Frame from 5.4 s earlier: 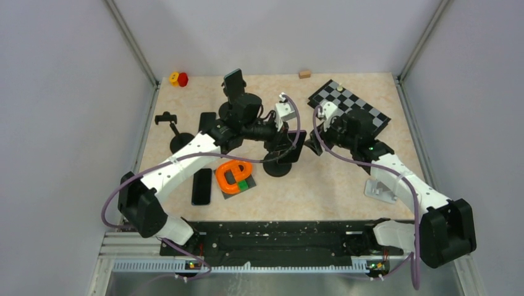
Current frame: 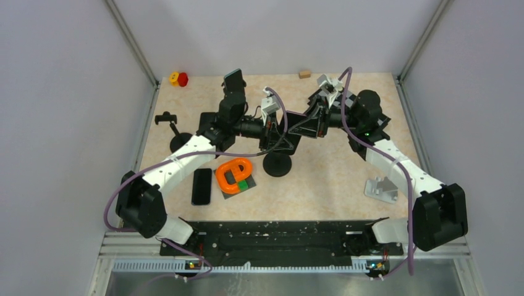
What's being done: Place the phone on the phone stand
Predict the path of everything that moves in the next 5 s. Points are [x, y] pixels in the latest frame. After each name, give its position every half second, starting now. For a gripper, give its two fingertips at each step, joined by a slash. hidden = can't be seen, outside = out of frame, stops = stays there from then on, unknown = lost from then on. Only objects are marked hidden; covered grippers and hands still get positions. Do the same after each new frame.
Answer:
black phone with purple edge: [291, 132] [296, 132] [300, 132] [301, 133] [301, 133] [301, 132] [301, 132] [300, 134] [298, 136] [296, 138] [294, 140]
black round-base phone stand: [278, 158] [277, 158] [276, 158] [275, 159] [274, 159] [274, 159] [279, 160] [282, 160] [284, 160] stops
left gripper: [283, 148]/[288, 137] [270, 154]/[279, 142] [261, 156]/[273, 145] [262, 154]/[272, 143] [259, 153]/[269, 142] [256, 152]/[267, 141] [260, 150]/[271, 139] [263, 149]/[273, 139] [264, 149]/[274, 138] stops
right gripper: [289, 129]/[292, 132] [295, 129]/[297, 132] [299, 129]/[301, 132] [300, 130]/[302, 133] [300, 130]/[302, 133] [300, 129]/[302, 132] [300, 129]/[302, 132] [299, 131]/[300, 134] [297, 132]/[298, 136] [295, 134]/[296, 138] [293, 136]/[293, 140]

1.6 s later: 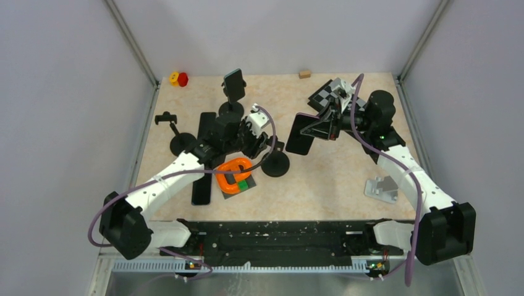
black phone with purple edge: [301, 133] [301, 133] [301, 132] [301, 133] [299, 134] [297, 136] [295, 138] [293, 140] [291, 142] stops
black round-base phone stand: [275, 159] [274, 159] [275, 159] [280, 160] [282, 160] [284, 161] [286, 161] [288, 161] [290, 161] stops
left gripper: [262, 154]/[272, 143] [258, 153]/[269, 142] [257, 151]/[268, 141] [261, 150]/[272, 139] [263, 149]/[273, 139] [265, 149]/[274, 138] [267, 149]/[276, 138] [269, 148]/[277, 138] [270, 148]/[278, 137] stops
right gripper: [300, 130]/[302, 133] [300, 130]/[302, 133] [300, 129]/[302, 132] [300, 129]/[302, 133] [298, 131]/[300, 134] [296, 133]/[297, 136] [295, 134]/[295, 138] [293, 136]/[293, 140] [291, 138]/[290, 142] stops

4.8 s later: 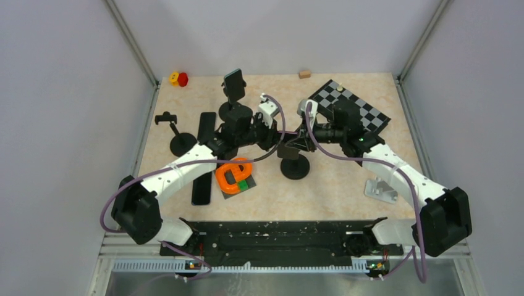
black phone with purple edge: [288, 146] [291, 143] [294, 141] [294, 139] [296, 138] [309, 138] [319, 137] [332, 133] [353, 132] [364, 131] [360, 131]
black round-base phone stand: [294, 161] [294, 161] [294, 160] [294, 160] [296, 158] [315, 147] [329, 143] [333, 146] [334, 146] [331, 147] [324, 148]
left gripper: [273, 147]/[280, 137] [275, 147]/[282, 136] [276, 146]/[283, 136] [276, 146]/[283, 135] [275, 146]/[283, 135] [271, 151]/[280, 141] [269, 154]/[280, 145] [280, 151]/[292, 143] [305, 143]/[316, 135] [316, 138]/[327, 131] [309, 138]/[320, 131]
right gripper: [287, 141]/[287, 146] [290, 139]/[289, 144] [293, 137]/[291, 142] [294, 134]/[292, 139] [297, 133]/[294, 138] [311, 134]/[308, 140] [322, 132]/[318, 137] [334, 126]/[330, 131] [355, 125]/[352, 130] [366, 125]/[364, 129] [362, 125]/[360, 130]

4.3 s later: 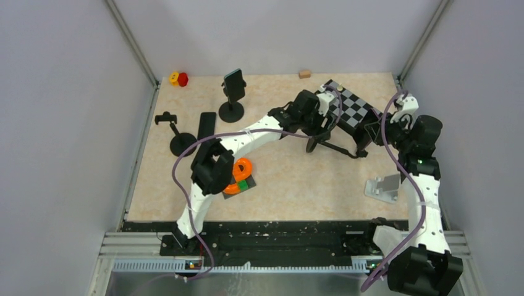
black phone with purple edge: [365, 131] [362, 131] [358, 132] [355, 132] [351, 132] [348, 133] [344, 133] [341, 133] stops
black round-base phone stand: [334, 146] [327, 148] [320, 149] [312, 151] [305, 152] [298, 154] [291, 155] [284, 157] stops
left gripper: [319, 138]/[330, 131] [312, 138]/[323, 131] [304, 138]/[315, 131] [297, 138]/[308, 130] [290, 138]/[300, 130] [282, 138]/[293, 130] [275, 138]/[285, 130] [267, 137]/[278, 130] stops
right gripper: [368, 124]/[365, 129] [364, 125]/[362, 130] [360, 125]/[358, 130] [356, 126]/[354, 131] [353, 127]/[351, 131] [349, 127]/[347, 131] [345, 128]/[344, 132] [342, 128]/[340, 132] stops

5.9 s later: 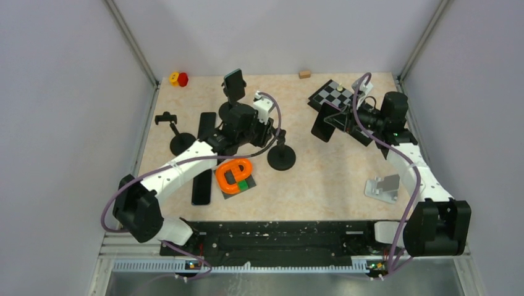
black phone with purple edge: [325, 122] [319, 126] [313, 131] [306, 135] [300, 140] [294, 144] [288, 148] [281, 153] [279, 156] [286, 153] [291, 152]
left gripper: [269, 143]/[276, 132] [265, 145]/[274, 135] [262, 147]/[271, 137] [259, 149]/[269, 139] [255, 152]/[267, 141] [252, 154]/[264, 143] [249, 156]/[262, 145] [246, 158]/[260, 147] [246, 159]/[260, 149] [257, 158]/[268, 147] [264, 158]/[274, 146]
right gripper: [326, 117]/[324, 121] [320, 121]/[318, 126] [313, 126]/[312, 130] [307, 130]/[305, 135] [300, 135]/[299, 140] [294, 139]/[292, 144] [288, 144]/[286, 149] [281, 148]/[280, 154] [279, 151]/[277, 156] [288, 149]/[286, 154] [292, 148]/[290, 153]

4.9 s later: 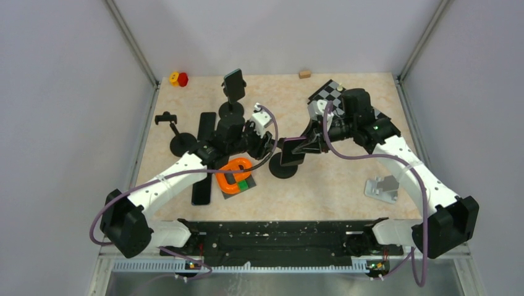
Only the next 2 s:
black phone with purple edge: [292, 151] [285, 153] [279, 156] [274, 156] [271, 155]
right gripper: [294, 147]/[292, 152] [286, 149]/[285, 154] [279, 150]/[277, 156] [275, 150]/[274, 156] [272, 149]/[272, 155]

